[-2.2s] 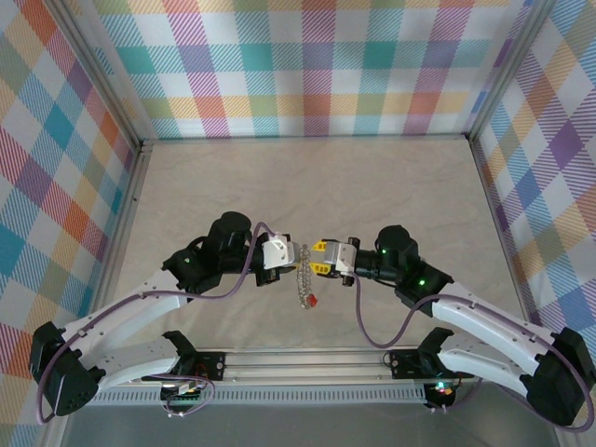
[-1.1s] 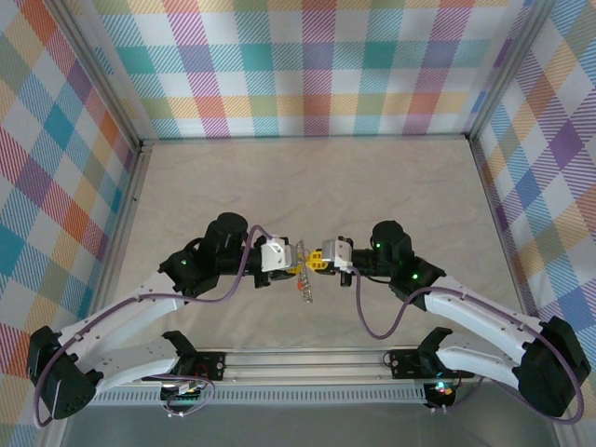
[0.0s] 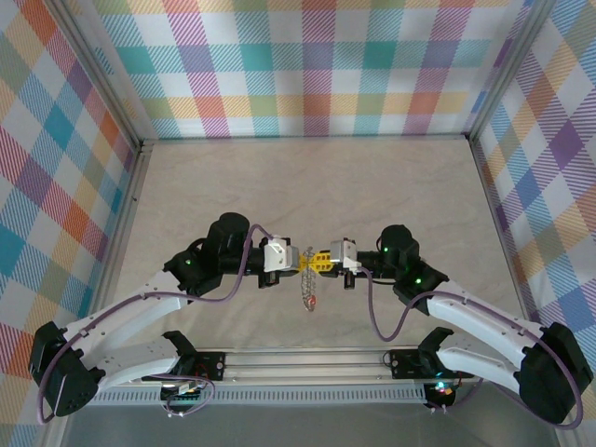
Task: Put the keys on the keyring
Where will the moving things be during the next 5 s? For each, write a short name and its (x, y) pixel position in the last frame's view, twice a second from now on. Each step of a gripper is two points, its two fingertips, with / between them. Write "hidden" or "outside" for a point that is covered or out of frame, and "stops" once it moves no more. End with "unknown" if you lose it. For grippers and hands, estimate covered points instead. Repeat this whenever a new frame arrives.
key with red tag: (311, 301) (311, 299) (304, 302) (303, 293) (303, 288) (305, 287) (306, 287) (305, 286) stops
key with blue tag: hidden hidden hidden hidden (422, 270) (422, 270) (422, 270) (425, 270) (428, 268) (413, 264) (402, 263)
robot's right gripper: (310, 263)/(310, 263) (310, 263)/(310, 263) (311, 264)/(311, 254) (340, 238)/(368, 219) (412, 237)/(428, 249) (414, 251)/(423, 262) (417, 257)/(424, 265) (421, 263)/(425, 268) (424, 263)/(424, 263) (416, 249)/(416, 250) (401, 256)/(402, 256)

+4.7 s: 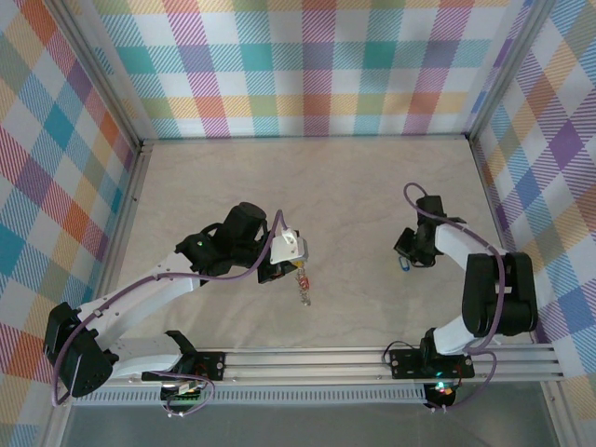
key with blue tag: (403, 263) (401, 264) (402, 264) hidden (350, 250) (331, 249) (365, 258) (369, 273) (358, 275) (352, 274) (352, 274)
robot's left gripper: (300, 262)/(300, 262) (299, 261)/(299, 262) (299, 262)/(299, 262) (299, 262)/(299, 262) (295, 260)/(295, 260) (295, 260)/(295, 260) (288, 257)/(288, 258) stops
robot's right gripper: (404, 254)/(404, 254) (400, 256)/(401, 256) (400, 256)/(402, 257) (398, 252)/(399, 252) (353, 247)/(353, 247) (338, 246)/(339, 246) (370, 251)/(371, 250) (372, 269)/(372, 269) (355, 274)/(358, 270) stops

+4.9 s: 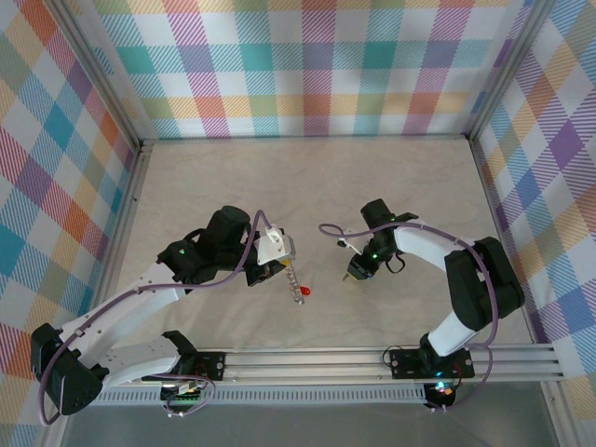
key with blue tag: (352, 274) (351, 274) (343, 266) (327, 265) (307, 267) (301, 267) (300, 267) (299, 266) (301, 264) stops
robot's right gripper: (352, 273)/(357, 266) (358, 273)/(360, 270) (352, 268)/(352, 268) (331, 258)/(331, 258) (309, 266)/(309, 266) (302, 263)/(302, 262) (301, 259)/(301, 259) (301, 255)/(301, 255) (305, 254)/(305, 254) (304, 260)/(309, 253) (310, 260)/(311, 255)

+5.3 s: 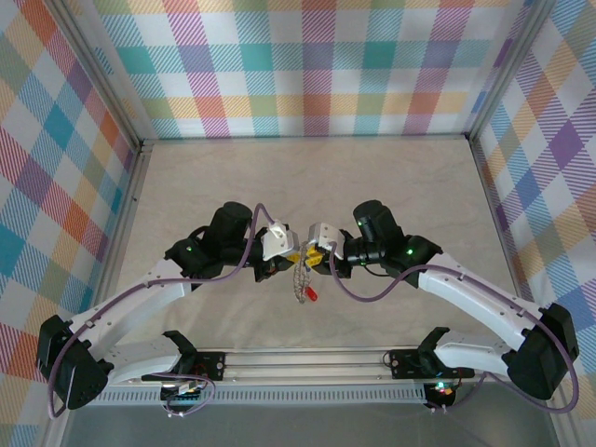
key with blue tag: (305, 264) (306, 266) (306, 266) (306, 269) (305, 272) (309, 274) stops
robot's left gripper: (298, 258)/(298, 258) (299, 260)/(299, 260) (301, 258)/(301, 259) (303, 259)/(303, 259) (302, 258)/(303, 262) (304, 259)/(305, 267) (307, 262)/(308, 269) (310, 262)/(310, 267) (312, 260)/(312, 268) (311, 264)/(311, 265) (310, 266)/(310, 266)
robot's right gripper: (307, 263)/(308, 255) (308, 264)/(309, 254) (307, 264)/(308, 258) (307, 264)/(307, 260) (308, 265)/(308, 264) (311, 268)/(311, 267) (311, 267)/(311, 267) (311, 267)/(311, 267) (311, 267)/(311, 267) (311, 267)/(311, 267) (311, 270)/(312, 261)

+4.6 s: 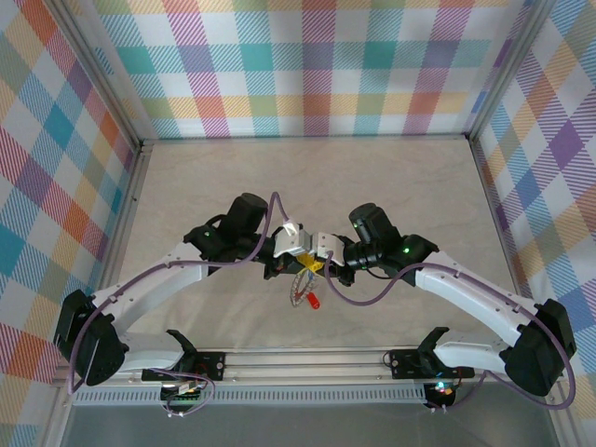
robot's left gripper: (311, 265)/(311, 265) (309, 267)/(309, 267) (309, 266)/(309, 266) (309, 265)/(309, 265) (307, 264)/(307, 264) (301, 267)/(301, 276) (307, 264)/(307, 274) (308, 262)/(308, 271) (306, 258)/(306, 269) stops

